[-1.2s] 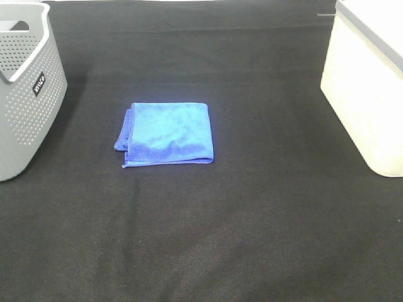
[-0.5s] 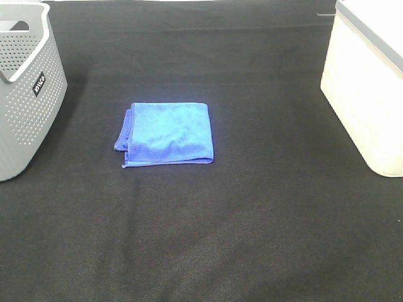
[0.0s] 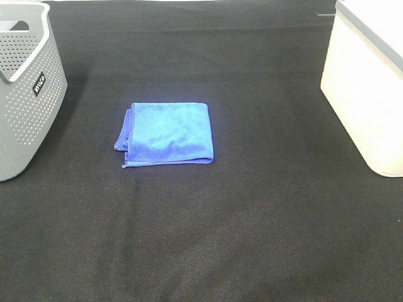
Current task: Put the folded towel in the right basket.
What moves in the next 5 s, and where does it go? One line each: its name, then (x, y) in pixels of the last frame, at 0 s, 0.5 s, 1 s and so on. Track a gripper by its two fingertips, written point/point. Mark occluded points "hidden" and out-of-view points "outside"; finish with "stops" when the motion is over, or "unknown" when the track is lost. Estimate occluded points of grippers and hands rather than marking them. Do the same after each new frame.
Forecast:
folded blue towel: (167, 134) (167, 134) (167, 134) (167, 134) (167, 134) (167, 134) (167, 134) (167, 134) (167, 134) (157, 135) (144, 136)
black robot gripper: outside outside outside outside outside outside outside outside (180, 104)/(212, 128) (160, 116)/(188, 131) (142, 130)/(159, 132)

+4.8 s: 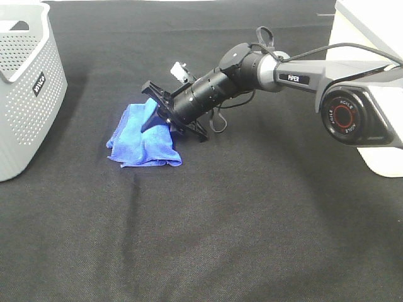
folded blue towel: (144, 136) (145, 137) (240, 46) hidden hidden hidden hidden hidden hidden hidden hidden
black robot gripper: (142, 131)/(162, 135) (143, 129)/(154, 129) outside outside outside outside outside outside outside outside outside

